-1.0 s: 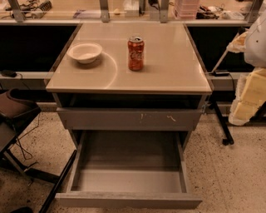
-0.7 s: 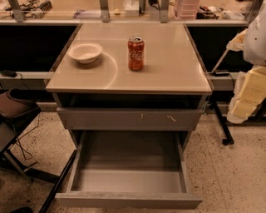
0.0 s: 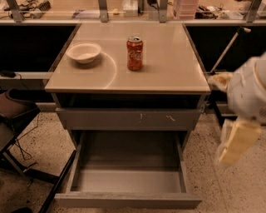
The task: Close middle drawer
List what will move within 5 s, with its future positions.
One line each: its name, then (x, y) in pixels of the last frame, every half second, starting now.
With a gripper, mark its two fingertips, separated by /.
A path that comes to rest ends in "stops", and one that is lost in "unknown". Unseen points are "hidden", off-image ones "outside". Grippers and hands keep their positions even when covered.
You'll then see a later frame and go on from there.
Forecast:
gray wooden drawer: (130, 168) (130, 168) (130, 168) (130, 168) (130, 168) (130, 168) (130, 168) (130, 163) (130, 163) (130, 160) (131, 157)
robot gripper: (209, 79)/(221, 163) (196, 117)/(202, 203) (192, 160)/(195, 211) (190, 194)/(192, 211) (188, 206)/(189, 211) (181, 211)/(180, 211) (175, 211)/(173, 211) (169, 203)/(166, 211) (170, 204)/(166, 211) (165, 197)/(162, 211) (162, 191)/(160, 211)

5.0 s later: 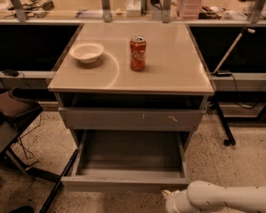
gray wooden drawer: (131, 157) (131, 154) (130, 151) (130, 149) (130, 146) (130, 141) (130, 140) (130, 139) (131, 136) (131, 134) (131, 132)
robot gripper: (162, 191)/(160, 211) (163, 187)/(159, 211) (163, 182)/(158, 211) (164, 178)/(158, 211) (166, 175)/(157, 211) (165, 170)/(155, 208) (163, 167)/(154, 204) (162, 164)/(153, 199) (162, 160)/(152, 195) (162, 157)/(151, 191) (162, 154)/(151, 188)

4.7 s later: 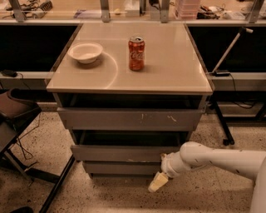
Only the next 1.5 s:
robot gripper: (162, 156)/(151, 190) (163, 153)/(151, 187) (163, 151)/(152, 184) (163, 150)/(153, 183)

